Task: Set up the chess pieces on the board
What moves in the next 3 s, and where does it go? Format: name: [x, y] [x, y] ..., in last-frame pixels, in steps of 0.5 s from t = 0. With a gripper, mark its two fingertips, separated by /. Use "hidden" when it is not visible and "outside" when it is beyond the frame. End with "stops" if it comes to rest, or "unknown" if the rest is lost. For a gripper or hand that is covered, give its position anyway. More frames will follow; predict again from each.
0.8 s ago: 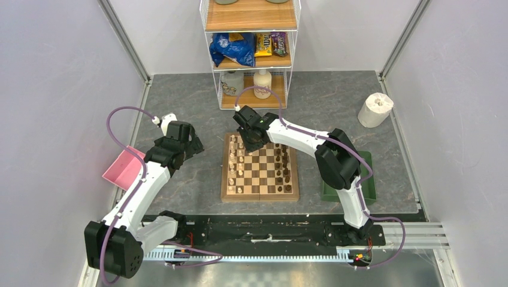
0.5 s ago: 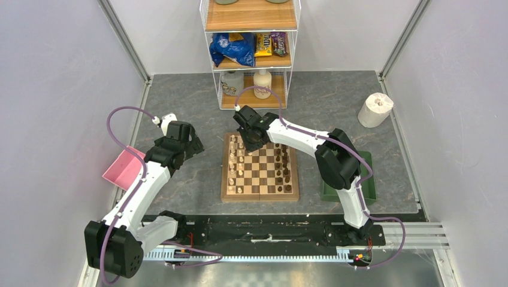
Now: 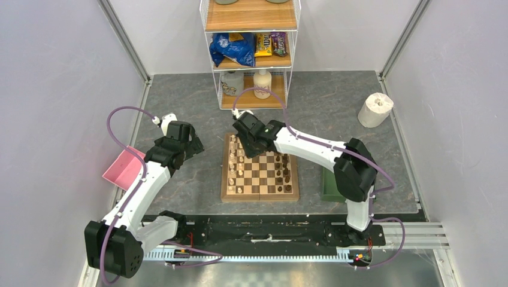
robot's right gripper: [249, 154]/[250, 153] [240, 172]/[241, 172] [239, 176]/[240, 175] [239, 178]/[240, 178] [239, 179]/[240, 178] [236, 179]/[242, 176] [261, 145]/[282, 139]

